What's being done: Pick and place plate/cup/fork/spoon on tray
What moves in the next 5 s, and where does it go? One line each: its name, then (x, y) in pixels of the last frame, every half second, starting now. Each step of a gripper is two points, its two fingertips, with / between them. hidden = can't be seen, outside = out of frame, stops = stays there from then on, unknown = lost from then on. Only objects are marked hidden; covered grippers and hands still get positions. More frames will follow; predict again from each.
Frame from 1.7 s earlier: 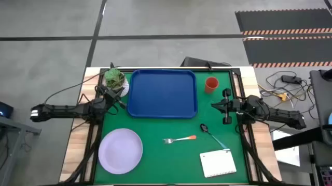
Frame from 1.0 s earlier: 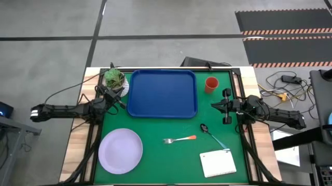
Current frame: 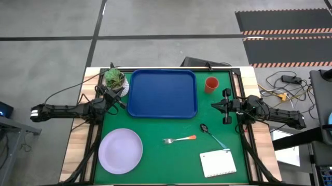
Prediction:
robot's right gripper: (210, 106)/(210, 106) (210, 106)/(210, 106) (210, 106)/(210, 106) (210, 106)/(210, 106) (210, 106)/(210, 106) (210, 106)/(210, 106) (210, 105)/(210, 105) (212, 103)/(212, 103) (212, 102)/(212, 102) (211, 95)/(211, 95) (210, 90)/(210, 90)

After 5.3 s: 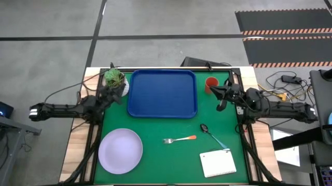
orange cup: (211, 85) (211, 85) (211, 85) (211, 85) (211, 85) (211, 85) (210, 83) (208, 78) (199, 76) (190, 74) (187, 76)
robot's left gripper: (127, 85)/(127, 85) (132, 82)/(132, 82) (135, 78)/(135, 78) (135, 78)/(135, 78) (133, 76)/(133, 76) (132, 76)/(132, 76) stops
robot's right gripper: (205, 88)/(205, 88) (204, 82)/(204, 82) (210, 80)/(210, 80) (207, 82)/(207, 82) (204, 83)/(209, 81) (203, 87)/(207, 84) (204, 87)/(206, 86) (204, 82)/(204, 82) (193, 77)/(193, 77) (184, 77)/(184, 77) (182, 80)/(182, 80)

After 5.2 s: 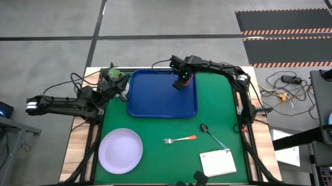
robot's left gripper: (130, 75)/(130, 75) (130, 75)/(130, 75) (130, 75)/(130, 75) (140, 86)/(140, 86) (153, 98)/(153, 98) (164, 107)/(164, 107) (147, 120)/(147, 120) (143, 143)/(143, 143) (148, 165)/(148, 165) (147, 163)/(147, 163) (139, 159)/(142, 161)
robot's right gripper: (182, 81)/(182, 81) (182, 80)/(183, 78) (178, 89)/(179, 87) (188, 106)/(188, 104) (199, 106)/(199, 103) (206, 102)/(206, 99) (209, 98)/(210, 95) stops

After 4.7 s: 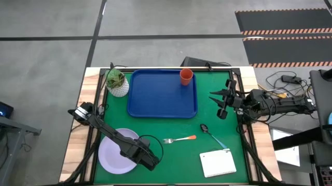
lavender plate: (120, 151) (120, 151) (121, 151) (121, 152) (121, 152) (135, 134) (149, 115) (163, 96) (153, 88) (150, 86) (149, 90)
robot's left gripper: (142, 160)/(142, 160) (137, 158)/(142, 161) (135, 157)/(139, 159) (136, 161)/(136, 161) (136, 164)/(136, 164) (147, 155)/(147, 155) (157, 142)/(157, 142) (164, 116)/(164, 116) (156, 105)/(156, 105) (154, 104)/(154, 104) (154, 107)/(154, 107)
robot's right gripper: (211, 96)/(212, 93) (210, 97)/(211, 94) (210, 97)/(211, 94) (210, 97)/(210, 94) (209, 98)/(209, 95) (211, 99)/(211, 96) (219, 105)/(219, 102) (223, 111)/(222, 108) stops

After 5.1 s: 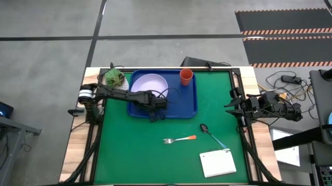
robot's left gripper: (153, 108)/(153, 108) (151, 108)/(151, 108) (149, 107)/(150, 109) (159, 101)/(160, 103) (161, 95)/(161, 95) (160, 92)/(160, 92) (159, 88)/(159, 88) (166, 91)/(166, 91) (164, 125)/(164, 125) (154, 128)/(154, 128) (149, 125)/(149, 125)
robot's right gripper: (222, 111)/(222, 109) (221, 112)/(220, 109) (220, 113)/(219, 110) (221, 112)/(220, 109) (224, 111)/(223, 108) (224, 111)/(223, 107) (224, 111)/(223, 107) (223, 108)/(222, 105) (213, 109)/(212, 106) (197, 119)/(196, 116) (192, 138)/(191, 136)

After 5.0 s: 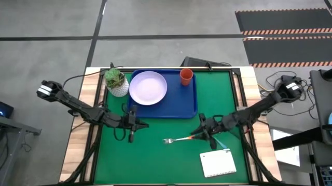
fork with orange handle: (179, 139) (179, 139) (179, 139) (179, 139) (179, 139) (179, 139) (180, 140) (182, 135) (187, 117) (197, 107) (198, 106)
robot's left gripper: (149, 125)/(149, 125) (147, 120)/(147, 120) (146, 117)/(146, 117) (146, 116)/(146, 116) (146, 115)/(146, 115) (147, 114)/(147, 114) (147, 113)/(147, 113) (146, 112)/(146, 112) (151, 110)/(151, 110) (168, 104)/(169, 108) (184, 99)/(187, 106)
robot's right gripper: (192, 138)/(191, 136) (186, 147)/(186, 144) (181, 150)/(181, 148) (177, 150)/(177, 145) (176, 145)/(176, 139) (175, 144)/(175, 139) (175, 143)/(175, 143) (176, 136)/(176, 135) (181, 112)/(181, 112) (191, 102)/(192, 102) (192, 101)/(192, 101)

